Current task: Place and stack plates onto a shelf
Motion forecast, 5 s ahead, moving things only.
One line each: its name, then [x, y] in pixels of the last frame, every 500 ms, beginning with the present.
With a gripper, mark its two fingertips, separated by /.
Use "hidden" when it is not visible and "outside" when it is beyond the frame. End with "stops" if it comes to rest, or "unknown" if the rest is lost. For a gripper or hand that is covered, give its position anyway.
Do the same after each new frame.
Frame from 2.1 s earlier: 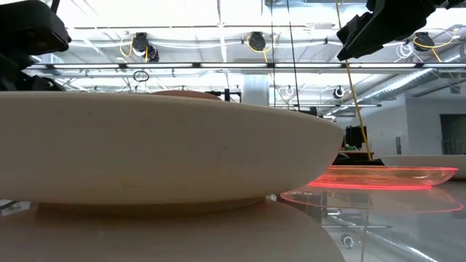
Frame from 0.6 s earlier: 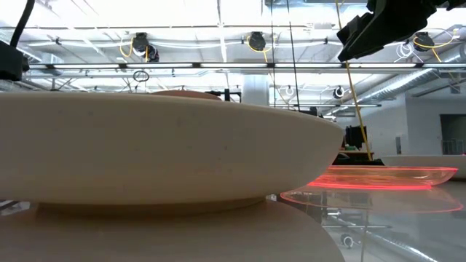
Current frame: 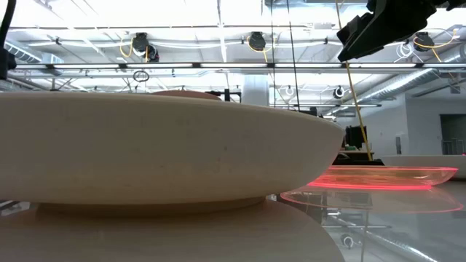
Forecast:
translucent orange plate: hidden hidden hidden hidden hidden [52, 111] [115, 72] [147, 58] [133, 68] [119, 77] [105, 87]
robot's left gripper: outside outside outside outside outside [18, 100]/[17, 100] [91, 61]/[90, 61] [132, 52]/[132, 52] [131, 57]/[131, 57] [116, 77]/[116, 77] [107, 84]/[107, 84]

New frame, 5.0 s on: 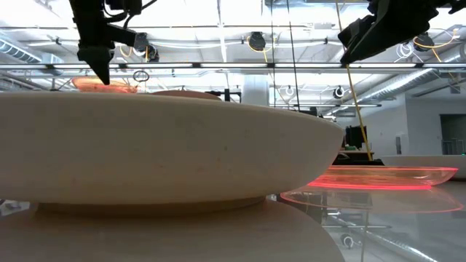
off-white plate: [443, 167] [443, 167] [443, 167] [443, 167] [443, 167] [443, 167] [443, 167] [443, 167] [443, 167] [441, 167] [431, 164]
robot's left gripper: [107, 84]/[107, 84] [112, 86]/[112, 86] [114, 86]/[114, 87] [119, 89]/[119, 90] [122, 87]/[123, 89] [133, 75]/[137, 75] [146, 43]/[148, 39] [146, 46]/[148, 43] [155, 39]/[156, 35] [153, 36]/[154, 31] [154, 35]/[155, 31]
robot's right gripper: [354, 57]/[343, 63] [354, 57]/[343, 63] [354, 57]/[343, 63] [354, 57]/[344, 63] [354, 57]/[344, 63] [361, 71]/[351, 76] [403, 82]/[392, 90] outside outside outside outside

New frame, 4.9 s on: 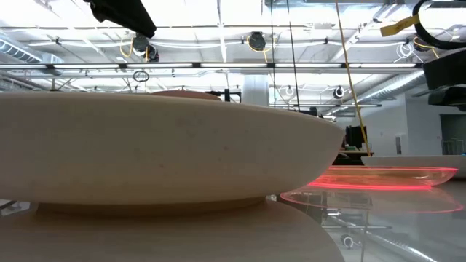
off-white plate: [432, 167] [427, 150] [367, 80] [278, 47] [230, 42] [204, 41] [184, 44] [186, 60] [188, 74] [189, 77] [188, 80]
robot's left gripper: [154, 35]/[155, 31] [150, 32]/[151, 26] [138, 18]/[137, 10] [129, 7]/outside [126, 26]/[125, 18] [128, 43]/[127, 36] [129, 39]/[128, 31] [130, 36]/[129, 27] stops
robot's right gripper: outside outside [399, 72]/[399, 72] [295, 36]/[295, 36] [244, 45]/[244, 45] [208, 41]/[208, 41] [196, 51]/[196, 51] [199, 68]/[199, 68] [202, 83]/[202, 83] stops

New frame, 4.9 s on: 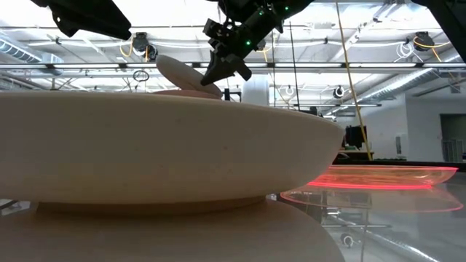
off-white plate: [189, 78] [183, 90] [185, 93] stops
robot's left gripper: [131, 35]/[130, 27] [131, 36]/[130, 27] [129, 34]/[128, 25] [124, 27]/[121, 17] [145, 3]/outside [161, 9]/outside [161, 9]/outside [161, 9]/outside [161, 9]/outside [162, 9]/[159, 0] [167, 6]/outside
robot's right gripper: [202, 83]/[202, 83] [204, 85]/[203, 83] [210, 57]/[208, 54] [268, 26]/[264, 29] [350, 43]/[340, 49] [418, 89]/[397, 94] outside/[440, 138] outside/[441, 172] [455, 173]/[453, 172] [426, 99]/[426, 99] [397, 51]/[397, 51]

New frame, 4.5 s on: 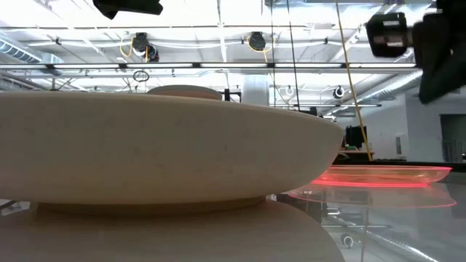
translucent orange plate with label: [370, 175] [370, 176] [370, 176] [370, 177] [365, 175] [344, 154] [319, 90] [317, 53] [315, 17] [312, 8] [308, 6]
robot's left gripper: [162, 9]/[159, 0] [167, 6]/outside [170, 10]/[167, 3] [170, 10]/[167, 3] [170, 11]/[167, 3] [170, 10]/[168, 3] [171, 8]/[163, 0] outside [238, 4]/[218, 17] outside outside
robot's right gripper: [426, 99]/[426, 99] [397, 51]/[397, 51] outside/[447, 144] [455, 184]/[430, 175] [430, 187]/[430, 186] [415, 156]/[415, 156] [385, 76]/[385, 76] [382, 11]/[382, 11] outside outside outside

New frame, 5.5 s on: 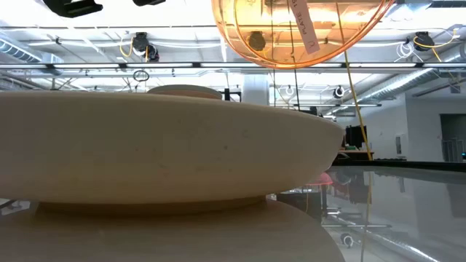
translucent orange plate with label: [304, 3] [302, 0] [292, 3] [281, 16] [237, 18] [202, 37] [175, 59] [148, 76] [124, 82] [116, 87] [107, 92]
robot's left gripper: outside outside outside outside outside [195, 20]/[195, 20] [180, 47]/[180, 48] [154, 69]/[154, 69] [132, 79]/[132, 79] [121, 85]/[121, 86] [123, 89]/[123, 90]

